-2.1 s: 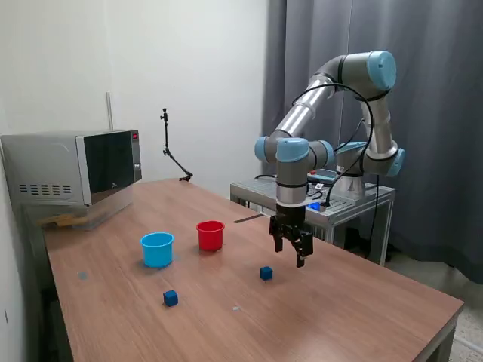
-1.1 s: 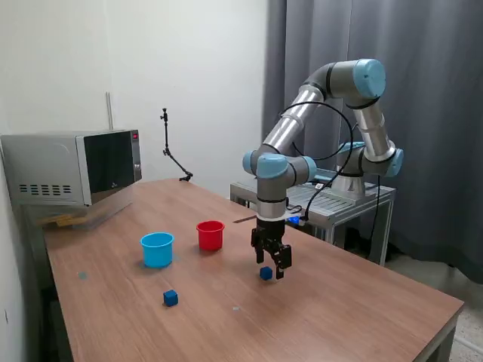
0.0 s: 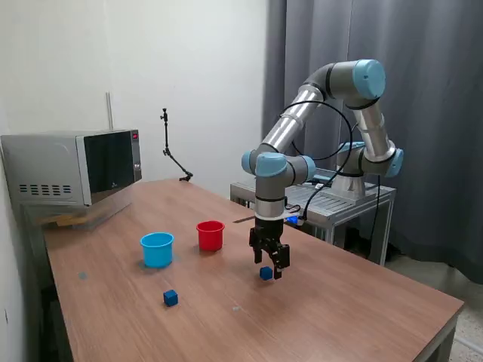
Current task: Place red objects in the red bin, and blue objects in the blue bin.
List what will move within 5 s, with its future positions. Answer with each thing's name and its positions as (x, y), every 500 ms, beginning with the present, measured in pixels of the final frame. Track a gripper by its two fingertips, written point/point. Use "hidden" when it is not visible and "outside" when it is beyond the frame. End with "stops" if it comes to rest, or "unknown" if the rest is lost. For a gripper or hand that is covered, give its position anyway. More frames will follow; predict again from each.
blue cube: (266, 273) (266, 273) (266, 274) (233, 247) (205, 228) (181, 224) (171, 226) (166, 229) (162, 229) (162, 230) hidden
gripper: (259, 263)/(278, 277) (268, 274)/(268, 274) (267, 274)/(267, 274) (235, 249)/(235, 249) (206, 229)/(206, 229) (183, 225)/(183, 225) (173, 227)/(173, 227) (166, 230)/(166, 230) stops

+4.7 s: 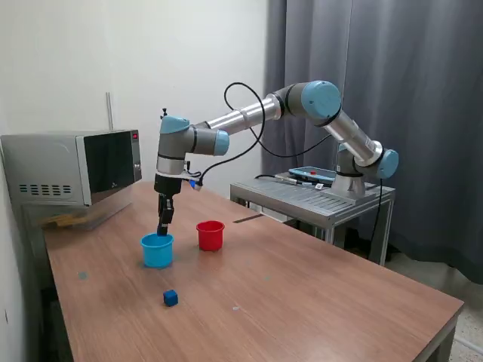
gripper: (163, 231)/(163, 231) (163, 232)/(163, 232) (161, 223)/(165, 234) (181, 218)/(189, 230) (232, 213)/(248, 224) (249, 222)/(269, 235) (232, 233)/(254, 247) (217, 244)/(239, 258) (207, 256)/(230, 272) (196, 265)/(216, 281) (182, 271)/(199, 288)

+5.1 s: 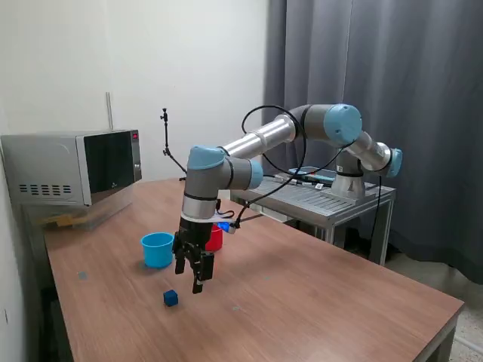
blue cube: (171, 298) (171, 298) (171, 298) (171, 298) (171, 298) (171, 298) (171, 298) (171, 298) (170, 293) (165, 267) (161, 241)
gripper: (181, 274)/(197, 291) (177, 281)/(194, 299) (174, 280)/(190, 297) (169, 284)/(184, 301) (166, 286)/(181, 304) (165, 287)/(181, 304) (165, 286)/(180, 304) (163, 285)/(178, 302) (169, 298)/(169, 298) (167, 295)/(167, 295) (153, 247)/(153, 247)

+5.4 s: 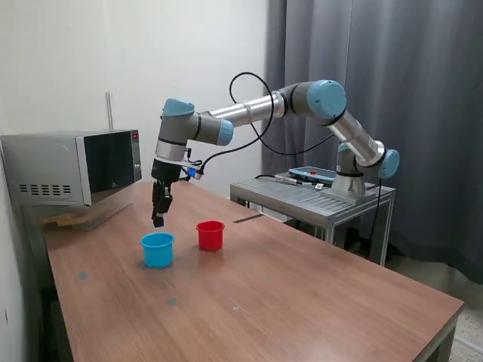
blue cube: (158, 221) (169, 228) (171, 231) (167, 230) (164, 231) (162, 232) (160, 248) stops
gripper: (157, 222)/(157, 222) (170, 231)/(170, 231) (171, 233)/(171, 233) (164, 230)/(164, 230) (162, 230)/(162, 230) (160, 231)/(160, 231) (158, 222)/(162, 234) (185, 199)/(193, 209) (219, 152)/(231, 158) (240, 126)/(253, 129) (258, 118)/(273, 121)

